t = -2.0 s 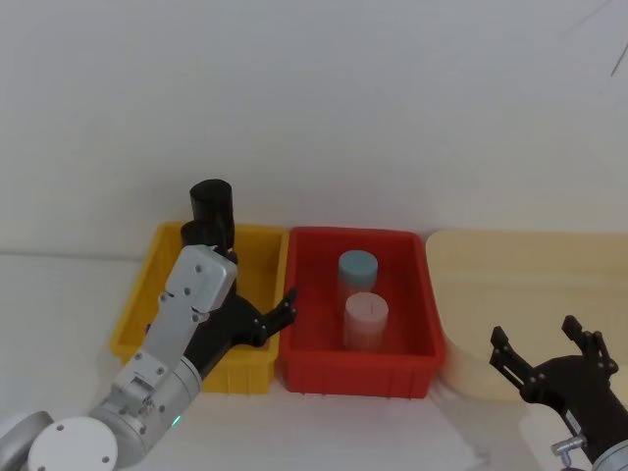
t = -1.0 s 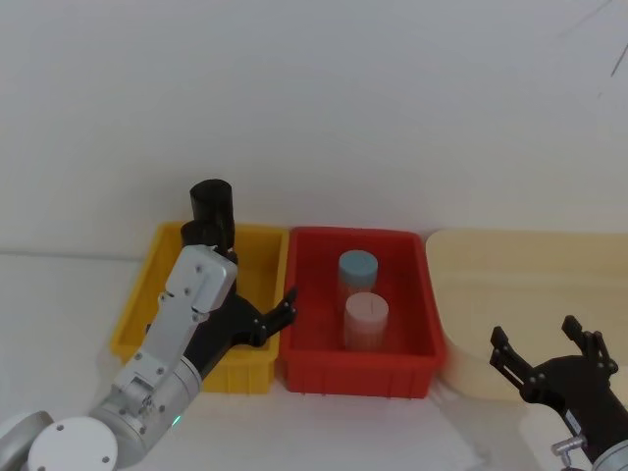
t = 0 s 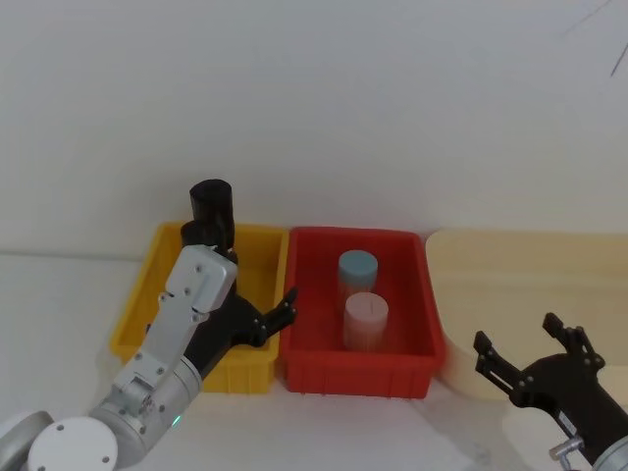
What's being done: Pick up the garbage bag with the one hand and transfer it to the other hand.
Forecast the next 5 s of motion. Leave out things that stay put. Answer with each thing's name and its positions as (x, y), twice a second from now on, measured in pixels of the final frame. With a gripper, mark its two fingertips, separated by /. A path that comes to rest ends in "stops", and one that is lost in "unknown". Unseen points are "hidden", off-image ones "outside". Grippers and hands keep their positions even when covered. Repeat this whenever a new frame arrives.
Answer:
pink-lidded toothpick jar: (365, 323) (365, 323) (365, 323) (365, 323) (365, 323) (365, 323) (368, 319) (384, 303) (447, 241) (524, 225) (542, 260)
robot's right gripper: (477, 337)/(543, 317) (439, 336)/(500, 304) (398, 340)/(450, 299) (365, 328)/(413, 287) (348, 325)/(394, 286) (342, 325)/(387, 288) (347, 320)/(378, 293) (356, 306)/(388, 280) (420, 234)/(458, 211) (510, 204)/(553, 185) (530, 240)/(584, 216)

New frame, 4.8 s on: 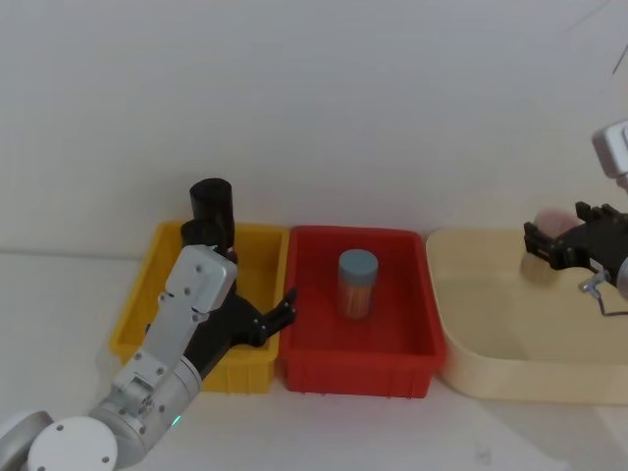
pink-lidded toothpick jar: (548, 247) (532, 278) (526, 290) stops
black garbage bag roll: (205, 283) (205, 283) (205, 283) (205, 283) (205, 283) (205, 283) (210, 282) (220, 281) (238, 263) (272, 220) (306, 177)
robot's left gripper: (238, 250)/(296, 287) (238, 250)/(296, 287) (240, 250)/(298, 287) (227, 272)/(285, 310) (175, 268)/(238, 299) (154, 241)/(215, 266) (192, 238)/(246, 262) (224, 243)/(258, 258) (231, 236)/(258, 249) (246, 166)/(275, 180) (312, 137)/(341, 151)
robot's right gripper: (529, 228)/(573, 209) (532, 250)/(593, 223) (536, 256)/(596, 229) stops

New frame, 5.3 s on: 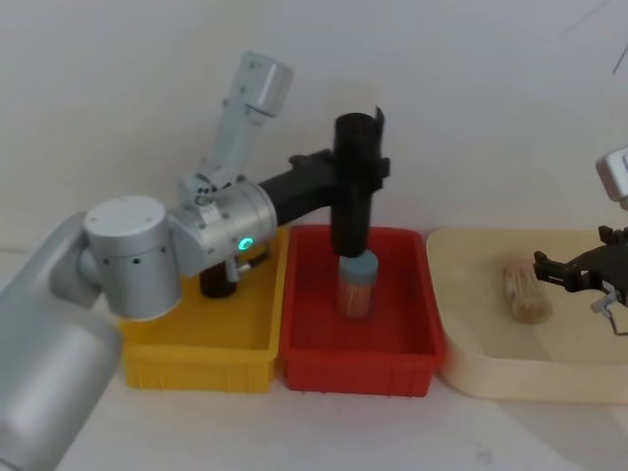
black garbage bag roll: (355, 184) (399, 201) (414, 208) (420, 212) (421, 213) (421, 213) (420, 212) (420, 211) (419, 210) (433, 209) (483, 212)
robot's left gripper: (360, 145)/(388, 157) (411, 166)/(438, 178) (425, 173)/(451, 186) (429, 175)/(455, 188) (430, 176)/(456, 189) (430, 176)/(457, 189) (430, 176)/(457, 189) (430, 176)/(456, 189) (429, 176)/(458, 189) (419, 171)/(468, 195) (419, 171)/(468, 195)
robot's right gripper: (537, 257)/(598, 231) (537, 257)/(597, 231) (507, 259)/(564, 233) (459, 271)/(512, 246) (427, 269)/(478, 246) (404, 259)/(454, 236) (382, 252)/(430, 231) (372, 242)/(415, 224) (378, 235)/(402, 225) (390, 234)/(413, 225) (445, 227)/(470, 221)

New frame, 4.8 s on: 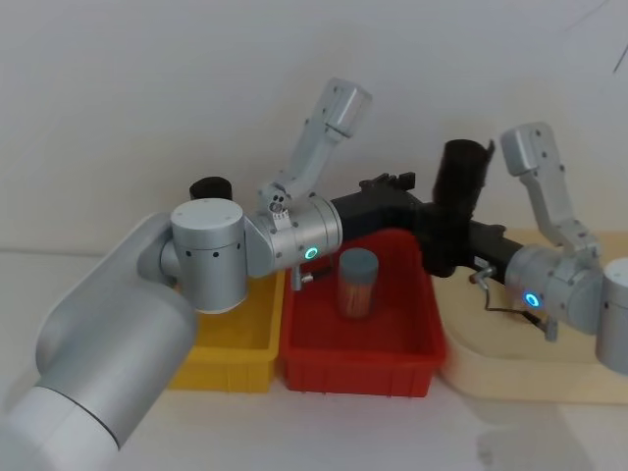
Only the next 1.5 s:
black garbage bag roll: (454, 207) (526, 219) (538, 249) (549, 279)
robot's right gripper: (418, 230)/(442, 222) (494, 234)/(522, 227) (505, 270)/(556, 252) (509, 284)/(562, 262)

